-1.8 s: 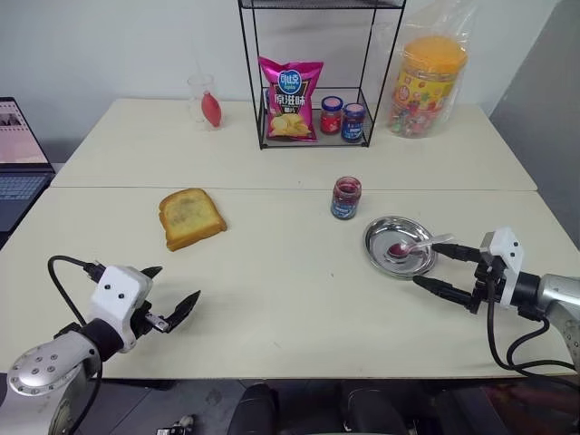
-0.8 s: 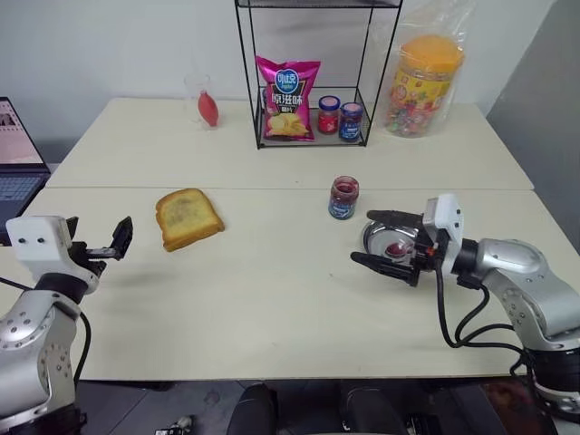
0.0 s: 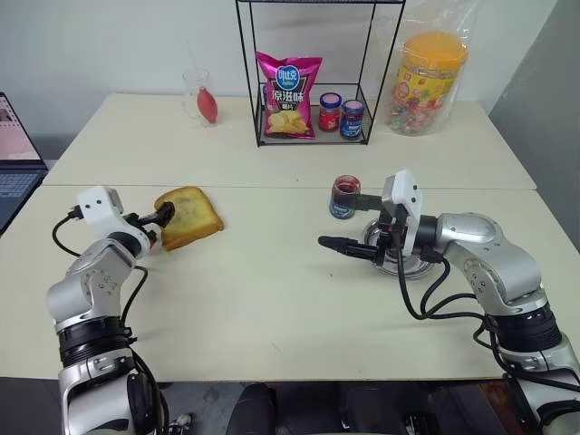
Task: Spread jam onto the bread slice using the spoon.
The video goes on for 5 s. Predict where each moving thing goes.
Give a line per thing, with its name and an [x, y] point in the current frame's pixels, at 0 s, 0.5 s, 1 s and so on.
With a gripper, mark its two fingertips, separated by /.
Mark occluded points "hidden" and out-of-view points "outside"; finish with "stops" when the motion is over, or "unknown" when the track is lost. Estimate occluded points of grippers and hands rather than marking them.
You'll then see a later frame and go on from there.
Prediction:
bread slice: [191, 218] [191, 218] [199, 222] [225, 229] [265, 256] [270, 265] [264, 268] stops
left gripper: [156, 228]/[170, 205] [168, 230]/[172, 214] [178, 229]/[175, 217] [203, 225]/[205, 216] [245, 250]/[246, 241] [252, 259]/[253, 251] [210, 240]/[233, 239] [246, 218]/[274, 245] [300, 227]/[316, 274] [310, 239]/[323, 289] [312, 241]/[325, 291]
right gripper: [318, 239]/[333, 198] [319, 240]/[335, 198] [325, 241]/[338, 198] [346, 256]/[357, 212] [365, 288]/[372, 242] [366, 292]/[373, 245] [364, 289]/[372, 242] [412, 240]/[437, 212] [441, 223]/[458, 222] [436, 226]/[440, 235] [427, 222]/[430, 231]

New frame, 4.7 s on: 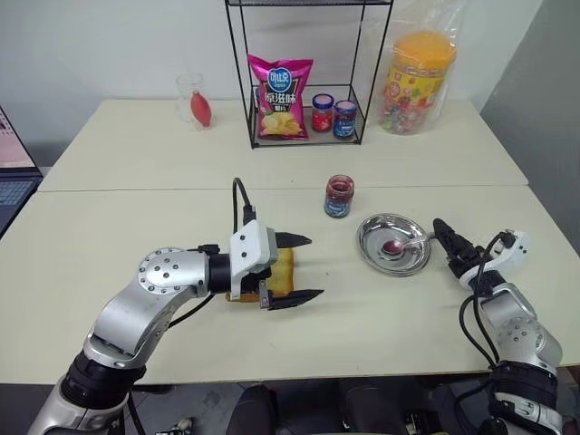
clear plastic spoon: [411, 242] [406, 241] [409, 237] [388, 164] [358, 158] [349, 172] [346, 181] [350, 180] [352, 176] [354, 171] [356, 170]
left gripper: [312, 241]/[324, 291] [313, 241]/[325, 291] [310, 239]/[323, 287] [266, 212]/[291, 247] [266, 207]/[292, 237] [263, 208]/[290, 238] [262, 212]/[288, 243] [263, 213]/[289, 244] [265, 214]/[291, 247] stops
right gripper: [435, 221]/[438, 231] [422, 223]/[425, 230] [427, 215]/[429, 222] [399, 130]/[401, 137] [359, 130]/[362, 136] [343, 150]/[345, 153] [339, 163]/[343, 167] [349, 163]/[352, 168] [354, 155]/[357, 161] [359, 150]/[362, 155] [363, 147]/[365, 153]

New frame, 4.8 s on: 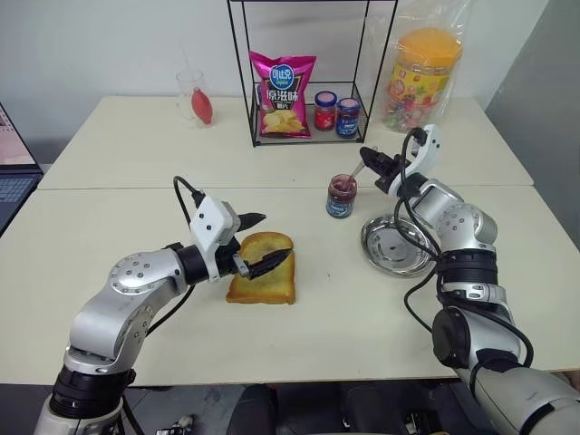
clear plastic spoon: [355, 171] [357, 169] [358, 168] [360, 169] [360, 169] [358, 167] [332, 166] [273, 214] [244, 238] [241, 237] [249, 241]
left gripper: [266, 216]/[293, 248] [266, 216]/[293, 248] [266, 216]/[293, 248] [268, 217]/[293, 249] [268, 217]/[294, 251] [266, 218]/[292, 251] [231, 250]/[256, 285] [206, 268]/[233, 299] [193, 275]/[221, 304] stops
right gripper: [361, 150]/[363, 155] [366, 144]/[369, 150] [370, 142]/[372, 149] [374, 145]/[377, 152] [376, 144]/[379, 152] [377, 141]/[380, 148] [346, 134]/[349, 140] [272, 183]/[276, 188] [232, 212]/[236, 213] [223, 218]/[228, 216] [237, 218]/[242, 218]

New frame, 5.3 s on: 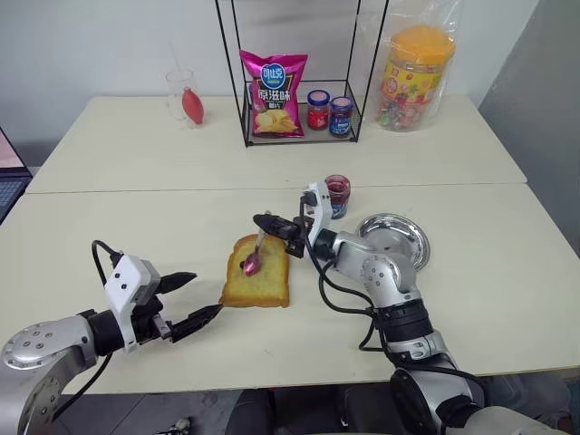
clear plastic spoon: [257, 247] [263, 242] [264, 233] [261, 240] [254, 241] [253, 243] [252, 242] [247, 237] [250, 239] [260, 240] [265, 230]
right gripper: [253, 217]/[256, 220] [264, 213]/[267, 216] [266, 203]/[269, 206] [264, 209]/[268, 212] [255, 211]/[258, 215] [252, 214]/[256, 217] [252, 212]/[255, 215] [243, 207]/[247, 210] [248, 210]/[251, 212] [261, 210]/[264, 213] [266, 199]/[270, 203]

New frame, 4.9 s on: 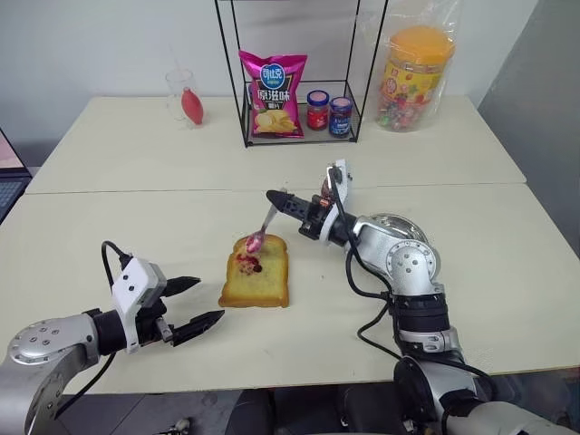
clear plastic spoon: [265, 225] [266, 247] [264, 241] [272, 214] [321, 198] [382, 184] [423, 207] [426, 233] [421, 239] stops
left gripper: [200, 279]/[225, 311] [202, 280]/[226, 312] [208, 282]/[230, 314] [214, 277]/[235, 310] [235, 259]/[257, 295] [266, 239]/[285, 280] [323, 237]/[338, 279] [341, 232]/[357, 274] [345, 235]/[361, 278] [303, 222]/[321, 262] [249, 205]/[271, 241]
right gripper: [266, 193]/[270, 197] [266, 218]/[269, 222] [263, 210]/[267, 214] [275, 181]/[278, 186] [330, 164]/[334, 170] [397, 152]/[400, 159] [440, 183]/[442, 190] [442, 208]/[445, 216] [435, 215]/[438, 222] [445, 199]/[458, 204] [459, 182]/[484, 183]

